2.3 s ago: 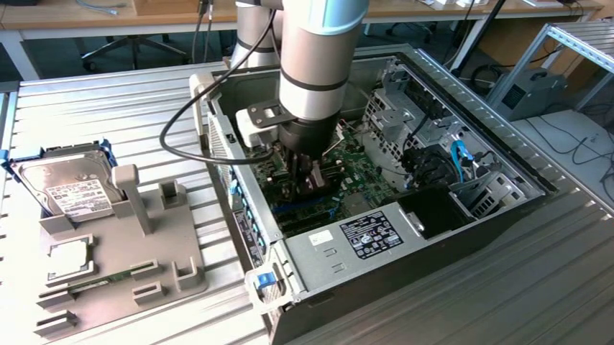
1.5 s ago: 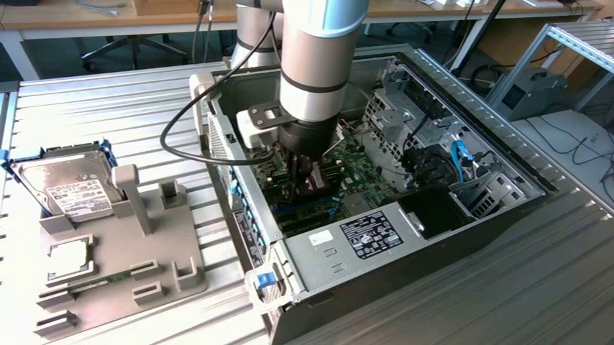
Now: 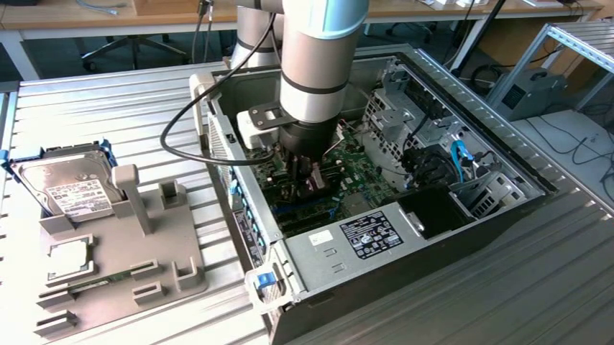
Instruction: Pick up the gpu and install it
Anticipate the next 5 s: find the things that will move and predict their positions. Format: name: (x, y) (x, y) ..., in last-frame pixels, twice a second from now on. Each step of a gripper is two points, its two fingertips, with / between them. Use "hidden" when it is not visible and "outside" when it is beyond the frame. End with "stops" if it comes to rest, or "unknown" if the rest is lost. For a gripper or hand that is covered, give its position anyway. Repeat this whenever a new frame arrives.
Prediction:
gripper: (297, 187)/(303, 199) (297, 185)/(303, 197) (297, 181)/(303, 192) (297, 173)/(304, 185) (298, 167)/(304, 178) (305, 167)/(309, 174) (318, 167)/(318, 168) (325, 166)/(325, 166) stops

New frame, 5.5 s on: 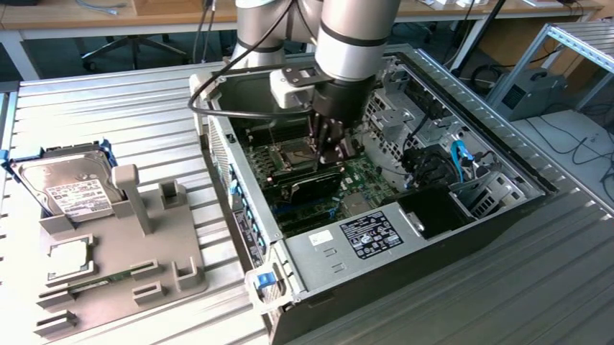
gripper: (321, 167)/(321, 167) (311, 169)/(311, 170) (307, 171)/(307, 172) (300, 174)/(301, 175) (292, 178)/(292, 178) (289, 181)/(289, 181) (285, 184)/(285, 184) (283, 186)/(283, 187) (282, 187)/(282, 188) (282, 187)/(282, 187) (283, 182)/(283, 183)

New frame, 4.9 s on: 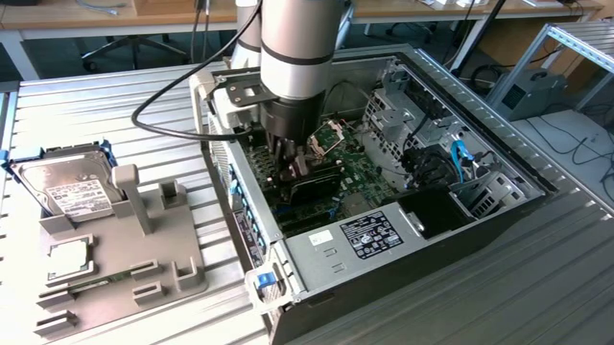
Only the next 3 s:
gripper: (283, 184)/(283, 184) (291, 180)/(291, 180) (305, 176)/(305, 176) (318, 172)/(318, 173) (328, 170)/(328, 170) stops

